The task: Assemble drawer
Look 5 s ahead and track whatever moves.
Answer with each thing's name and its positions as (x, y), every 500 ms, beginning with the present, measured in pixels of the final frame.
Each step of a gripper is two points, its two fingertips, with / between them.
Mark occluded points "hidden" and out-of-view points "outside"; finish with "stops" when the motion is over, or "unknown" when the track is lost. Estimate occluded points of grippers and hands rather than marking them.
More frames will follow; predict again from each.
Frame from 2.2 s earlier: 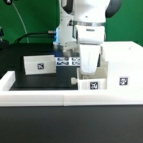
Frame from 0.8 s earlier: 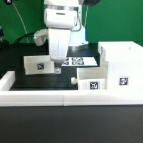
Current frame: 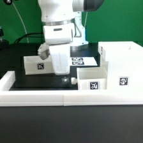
white drawer with knob: (93, 81) (97, 80) (97, 81) (97, 81) (97, 81) (103, 81) (109, 81) (116, 82) stops
gripper: (66, 81)/(66, 73) (72, 81)/(75, 72) (72, 82)/(76, 73) (72, 82)/(72, 73) (71, 82)/(71, 73) (77, 82)/(75, 73) (91, 83)/(89, 74) (82, 82)/(82, 73) (60, 72)/(63, 64) (48, 63)/(54, 57) (44, 61)/(55, 56)

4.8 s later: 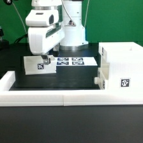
white drawer with knob: (40, 65) (40, 65) (40, 65) (40, 65) (40, 65) (40, 65) (41, 65) (43, 65) (45, 63) (48, 60) (53, 61)
gripper: (47, 63)/(55, 57) (40, 56)/(56, 52) (38, 55)/(56, 53) (41, 59)/(58, 57) (44, 65)/(61, 63) (47, 66)/(59, 64) (53, 65)/(54, 65) (53, 65)/(54, 65) (55, 59)/(56, 59) stops

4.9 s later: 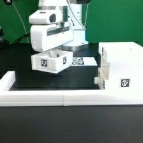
white drawer with knob: (52, 61) (56, 61) (65, 60) (76, 60) (79, 62) (82, 63) (85, 65) (88, 65) (90, 66) (93, 66) (95, 66)
gripper: (56, 59)/(56, 59) (55, 59)/(55, 59) (61, 59)/(61, 58) (69, 58)/(69, 58) (70, 60)/(70, 59) (76, 62)/(76, 61) (77, 62)/(77, 62) (83, 63)/(83, 63) (83, 63)/(83, 63) (84, 64)/(84, 63) (85, 64)/(85, 63)

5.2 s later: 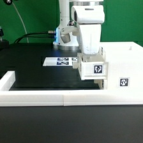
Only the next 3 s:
white drawer with knob: (96, 66) (96, 66) (96, 66) (96, 66) (96, 66) (103, 66) (112, 66)
gripper: (85, 64)/(85, 63) (87, 63)/(85, 58) (79, 51)/(77, 46) (60, 56)/(57, 51) (63, 65)/(61, 58) (76, 65)/(75, 58) (89, 66)/(87, 59)

